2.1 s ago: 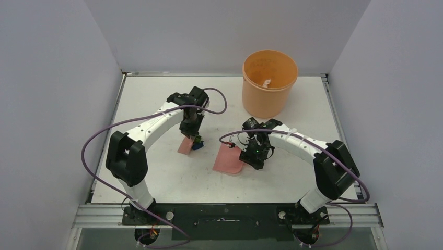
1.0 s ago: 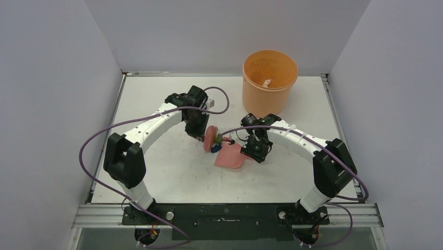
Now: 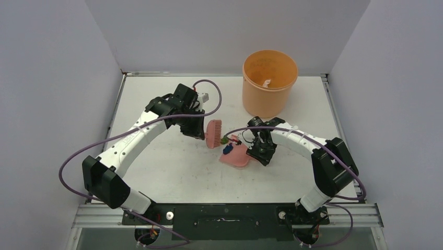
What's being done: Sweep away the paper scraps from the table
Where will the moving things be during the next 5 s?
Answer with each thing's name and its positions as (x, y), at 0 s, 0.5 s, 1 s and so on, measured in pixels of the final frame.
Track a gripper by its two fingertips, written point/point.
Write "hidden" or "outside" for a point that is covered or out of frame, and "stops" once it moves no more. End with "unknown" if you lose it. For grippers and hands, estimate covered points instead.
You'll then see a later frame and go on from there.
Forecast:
pink hand brush: (211, 134) (217, 133) (226, 135) (210, 133) (195, 132) (189, 124) (186, 119) (186, 121) (187, 123) stops
pink dustpan: (239, 155) (241, 155) (243, 154) (245, 150) (246, 146) (246, 140) (242, 132) (239, 119) (255, 86) (284, 52) (291, 44)
blue paper scrap: (228, 149) (232, 150) (238, 153) (242, 154) (246, 155) (247, 152) (243, 144) (241, 132) (253, 100) (277, 67) hidden
green paper scrap: (225, 140) (228, 142) (236, 146) (242, 146) (247, 146) (252, 144) (250, 137) (248, 124) (263, 94) (287, 63) hidden
robot's left gripper: (202, 137)/(204, 138) (203, 123)/(205, 123) (220, 134)/(222, 135) (219, 131)/(221, 131) (185, 140)/(187, 140) (180, 135)/(182, 135) stops
robot's right gripper: (265, 164)/(267, 159) (267, 164)/(269, 160) (267, 164)/(270, 160) (267, 164)/(269, 159) (269, 159)/(272, 154) (273, 157)/(275, 152) (270, 149)/(273, 145) (266, 140)/(267, 134) (279, 106)/(282, 101) (303, 83)/(309, 79) (318, 74)/(322, 69)

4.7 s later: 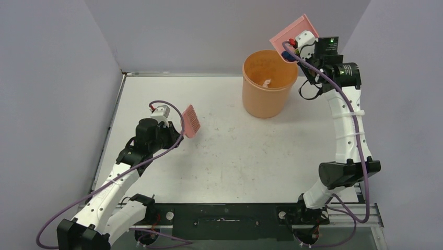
pink hand brush: (189, 123) (189, 122) (190, 122) (190, 122) (190, 122) (193, 126) (203, 136) (210, 145) (214, 152) stops
pink dustpan: (297, 41) (287, 46) (291, 56) (294, 55) (280, 49) (262, 146) (258, 156) (255, 159) stops
robot's left gripper: (181, 136)/(182, 136) (180, 135)/(182, 135) (181, 136)/(183, 136) (182, 136)/(184, 136) (183, 136)/(184, 136) (185, 139)/(187, 139) (195, 146)/(197, 146) (199, 162)/(201, 161) (203, 162)/(207, 160) (188, 167)/(198, 163) (170, 131)/(191, 132)
robot's right gripper: (312, 74)/(318, 70) (312, 71)/(315, 65) (314, 74)/(316, 67) (318, 75)/(320, 69) (307, 77)/(311, 71) (291, 161)/(292, 155) (288, 172)/(289, 167) (280, 172)/(282, 166) (276, 173)/(280, 162) (275, 166)/(283, 148) (272, 135)/(289, 124)

